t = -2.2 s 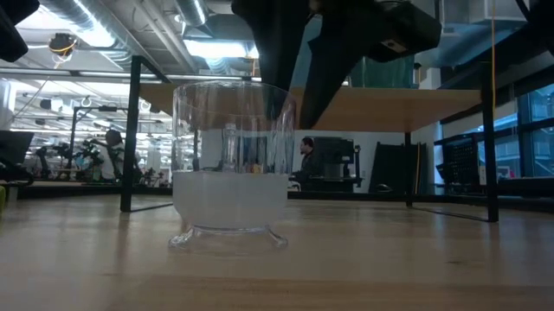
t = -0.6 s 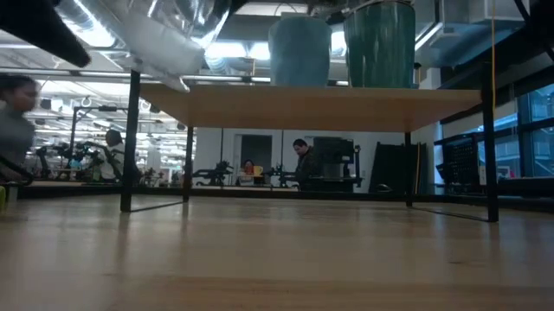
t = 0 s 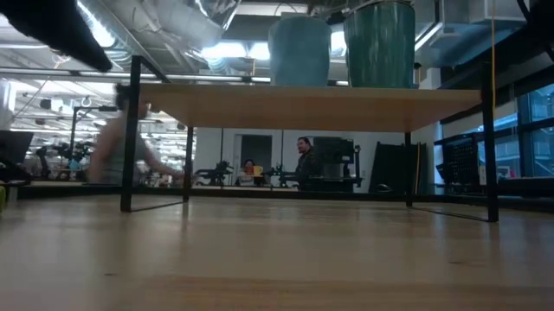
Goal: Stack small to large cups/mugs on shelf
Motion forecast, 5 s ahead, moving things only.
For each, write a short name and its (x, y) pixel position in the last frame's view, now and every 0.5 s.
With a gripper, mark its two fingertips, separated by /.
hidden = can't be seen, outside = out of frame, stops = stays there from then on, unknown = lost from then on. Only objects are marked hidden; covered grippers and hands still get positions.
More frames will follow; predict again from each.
clear footed plastic mug: (187, 4) (199, 48) (216, 97) (208, 130) (200, 141) (198, 151) (195, 161) stops
robot's left gripper: (107, 73)/(106, 72) (63, 29)/(60, 25) (44, 29)/(41, 25) (42, 28)/(38, 24) (41, 10)/(36, 4) (40, 4)/outside (44, 3)/outside outside outside outside (141, 30)/(81, 14)
robot's right gripper: outside (240, 35)/(240, 35) (264, 81)/(264, 81) (260, 102)/(260, 102) (248, 114)/(251, 116) (248, 124)/(251, 125) (217, 112)/(249, 124) (232, 38)/(266, 56) (306, 11)/(331, 25) outside outside

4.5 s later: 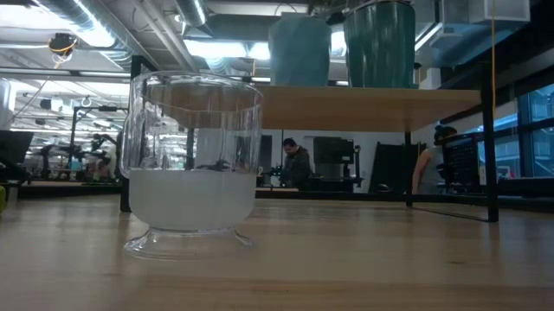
clear footed plastic mug: (193, 164) (193, 164) (193, 164) (186, 164) (190, 160) (176, 52) hidden (203, 2) (221, 9) (212, 26) (204, 41)
robot's left gripper: outside (141, 30)/(81, 14) (179, 70)/(134, 61) (156, 134)/(105, 131) (166, 125)/(152, 125) (117, 39)/(116, 39) outside outside outside (191, 9)/(191, 9) (183, 32)/(182, 32)

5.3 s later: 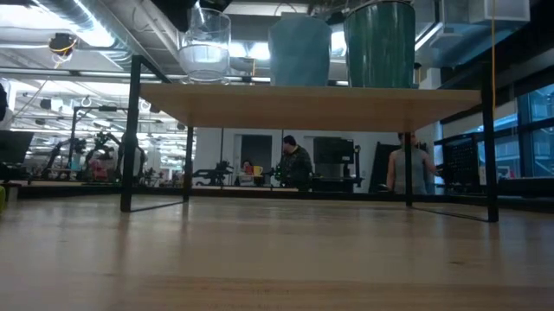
clear footed plastic mug: (205, 47) (215, 52) (212, 56) (209, 60) (209, 60) (209, 60) (213, 60) (219, 60) (221, 61) (227, 62) (231, 62)
wooden shelf with black metal frame: (309, 124) (309, 124) (309, 124) (309, 124) (309, 124) (309, 124) (314, 124) (320, 124) stops
robot's left gripper: (182, 31)/(182, 31) (197, 36)/(195, 36) (196, 47)/(189, 45) (211, 16)/(203, 12) (178, 58)/(178, 57) (181, 52)/(180, 52) (171, 83)/(171, 83) (180, 61)/(180, 61) (195, 63)/(195, 63) (214, 64)/(214, 64) (217, 74)/(217, 74)

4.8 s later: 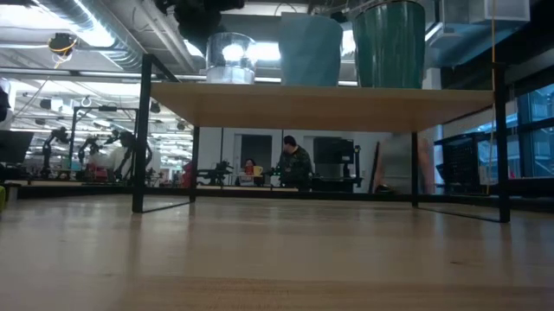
robot's left gripper: (221, 69)/(221, 69) (220, 73)/(220, 73) (217, 73)/(217, 73) (193, 15)/(191, 13) outside outside outside outside outside (159, 61)/(158, 59) (144, 25)/(142, 22)

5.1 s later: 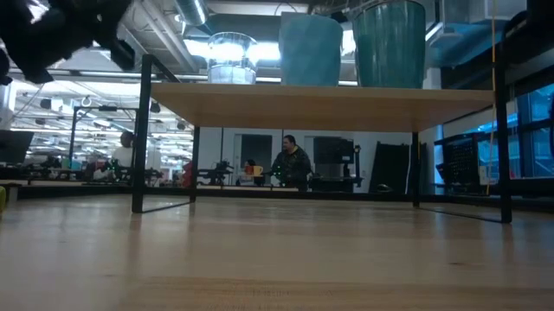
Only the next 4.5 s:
robot's left gripper: (135, 1)/outside outside outside outside outside outside stops

